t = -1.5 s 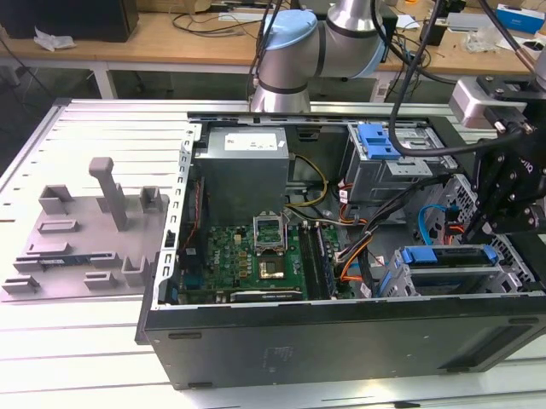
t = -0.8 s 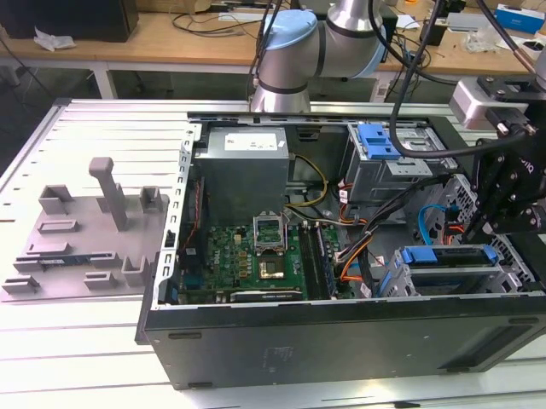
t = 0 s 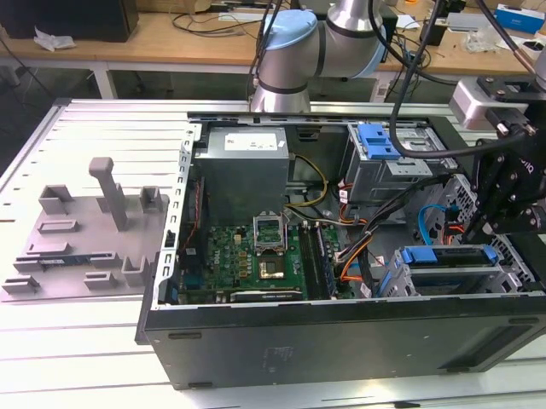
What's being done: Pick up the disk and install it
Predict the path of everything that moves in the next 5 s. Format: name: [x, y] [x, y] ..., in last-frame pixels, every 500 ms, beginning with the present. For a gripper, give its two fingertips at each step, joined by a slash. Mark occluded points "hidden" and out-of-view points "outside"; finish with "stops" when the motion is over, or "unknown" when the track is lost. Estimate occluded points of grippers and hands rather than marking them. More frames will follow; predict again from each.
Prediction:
gripper: [475, 234]/[477, 238] [474, 235]/[477, 239] [474, 236]/[476, 240] [474, 237]/[476, 241] [473, 237]/[475, 242] [472, 238]/[475, 243] [472, 239]/[474, 244] [471, 241]/[473, 245] stops

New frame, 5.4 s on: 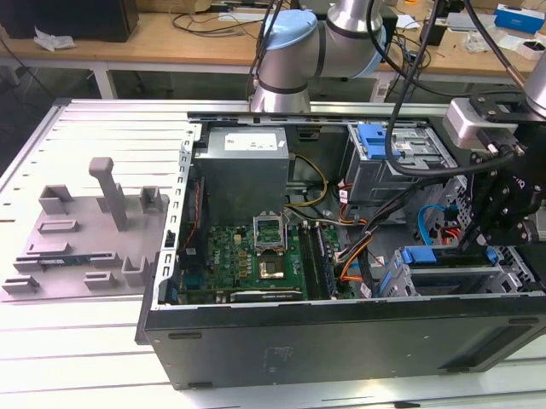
gripper: [470, 244]/[472, 249] [471, 233]/[478, 247] [473, 218]/[488, 247] [472, 214]/[490, 249] [472, 214]/[490, 249] [472, 214]/[490, 249] [471, 213]/[489, 248] [464, 200]/[484, 227] [461, 197]/[473, 210] [455, 197]/[467, 209] [450, 197]/[462, 209]

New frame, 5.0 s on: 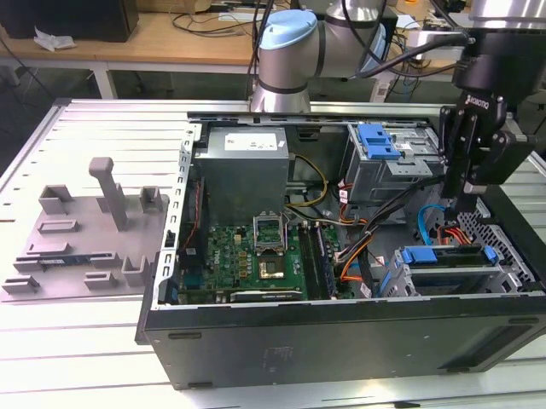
gripper: [450, 197]/[462, 209] [451, 199]/[463, 211] [452, 201]/[464, 213] [450, 204]/[462, 216] [450, 206]/[461, 219] [449, 206]/[461, 219] [450, 208]/[459, 218] [452, 210]/[457, 216] [450, 208]/[455, 215] stops

